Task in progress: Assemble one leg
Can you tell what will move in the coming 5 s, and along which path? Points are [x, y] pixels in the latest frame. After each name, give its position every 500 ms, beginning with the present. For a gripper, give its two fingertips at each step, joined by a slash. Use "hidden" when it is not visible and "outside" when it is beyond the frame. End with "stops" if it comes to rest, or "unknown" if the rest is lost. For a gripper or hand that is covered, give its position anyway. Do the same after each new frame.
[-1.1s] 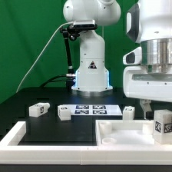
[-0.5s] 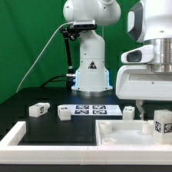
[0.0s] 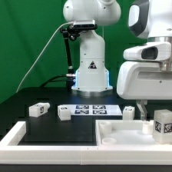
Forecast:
white table leg with tags: [163, 127] [162, 127] [162, 127] [163, 127] [163, 128] [163, 128] [163, 128] [161, 127] [160, 127] stops
white square tabletop: [134, 134] [133, 134] [133, 134] [134, 134] [134, 134] [134, 134] [134, 134] [132, 134] [130, 134] [131, 134] [131, 134]
gripper: [149, 120]/outside [153, 120]/outside [157, 121]/[170, 122] [160, 120]/[170, 123] [158, 119]/[170, 124] [150, 119]/outside [148, 121]/outside [148, 121]/outside [154, 121]/[168, 122] [155, 121]/[168, 123] [155, 120]/[164, 123]

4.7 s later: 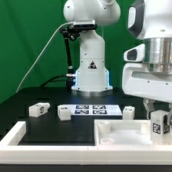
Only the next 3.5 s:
white table leg with tags: [160, 128] [160, 128] [160, 128] [161, 128] [161, 128] [160, 128] [157, 127] [155, 127]
white square tabletop: [132, 134] [131, 134] [131, 134] [132, 134] [132, 134] [131, 134] [130, 133] [128, 132]
gripper: [155, 120]/[167, 123] [156, 120]/[163, 123] [160, 119]/[163, 124] [153, 118]/outside [149, 119]/outside [146, 121]/outside [155, 121]/[169, 122] [146, 120]/[160, 122]

